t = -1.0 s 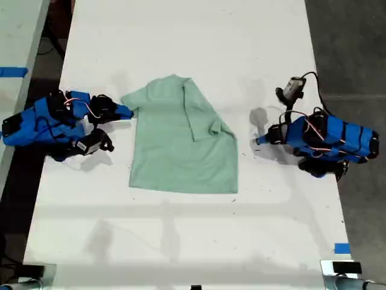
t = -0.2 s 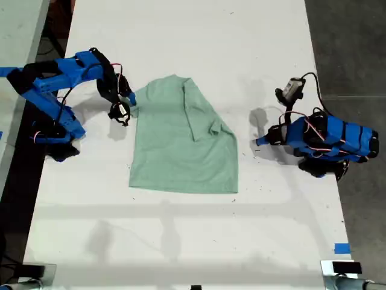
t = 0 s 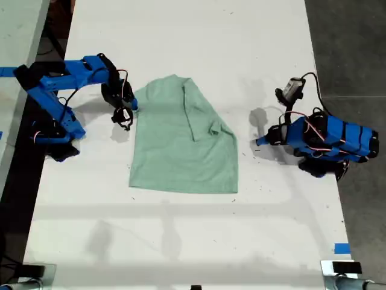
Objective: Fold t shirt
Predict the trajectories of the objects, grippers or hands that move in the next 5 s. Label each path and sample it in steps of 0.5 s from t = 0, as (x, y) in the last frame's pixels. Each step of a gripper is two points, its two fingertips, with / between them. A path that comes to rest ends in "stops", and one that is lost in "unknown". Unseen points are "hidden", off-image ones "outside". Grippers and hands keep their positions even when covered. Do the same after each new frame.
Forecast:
robot's left gripper: (128, 106)/(137, 105) (127, 112)/(127, 112) (136, 93)/(137, 93) (170, 109)/(170, 109) (169, 124)/(179, 126) (136, 105)/(137, 105) (132, 124)/(133, 124) (133, 143)/(135, 142) (131, 150)/(133, 149) stops

